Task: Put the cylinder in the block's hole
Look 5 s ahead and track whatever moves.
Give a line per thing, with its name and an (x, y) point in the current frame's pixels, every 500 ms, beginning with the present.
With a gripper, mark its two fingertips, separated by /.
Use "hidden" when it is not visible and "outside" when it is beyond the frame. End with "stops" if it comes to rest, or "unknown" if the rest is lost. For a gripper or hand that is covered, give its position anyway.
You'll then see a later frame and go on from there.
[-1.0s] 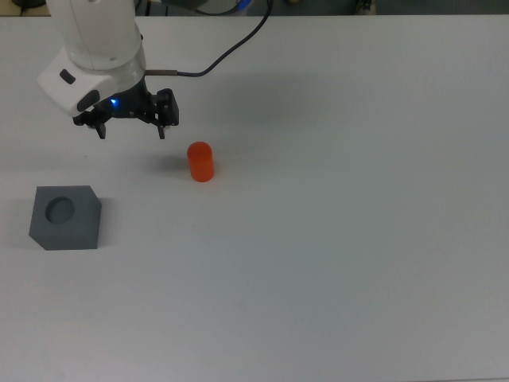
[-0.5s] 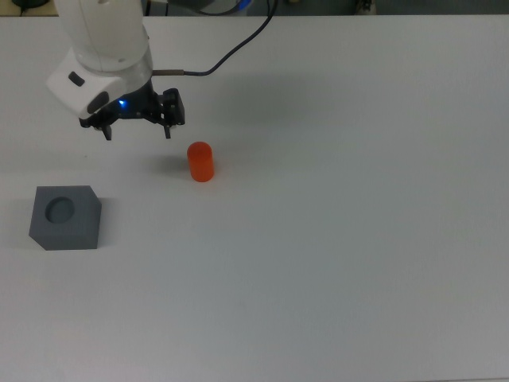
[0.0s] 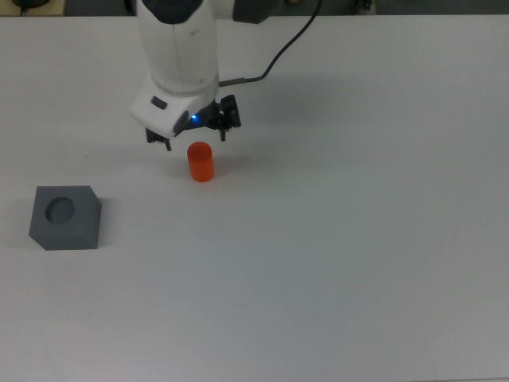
orange cylinder: (200, 162) (200, 162) (197, 163) (183, 170) (129, 181) (72, 203) (43, 195) (51, 195) (53, 196) (51, 201) (51, 201)
gripper: (167, 147)/(217, 139) (178, 157)/(224, 147) (184, 159)/(210, 153) (179, 163)/(205, 158) (108, 169)/(138, 170) (57, 189)/(87, 193) (27, 179)/(56, 186) (36, 180)/(65, 186) (29, 176)/(73, 184) (30, 163)/(88, 173) (100, 154)/(157, 159)

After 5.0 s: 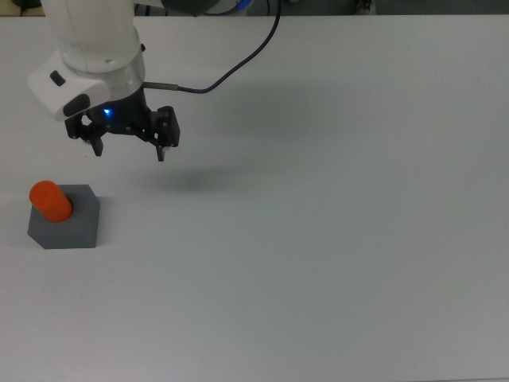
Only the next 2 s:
gripper: (102, 153)/(159, 158) (115, 152)/(172, 156) (120, 151)/(177, 154) (123, 145)/(180, 147) (131, 144)/(187, 145)

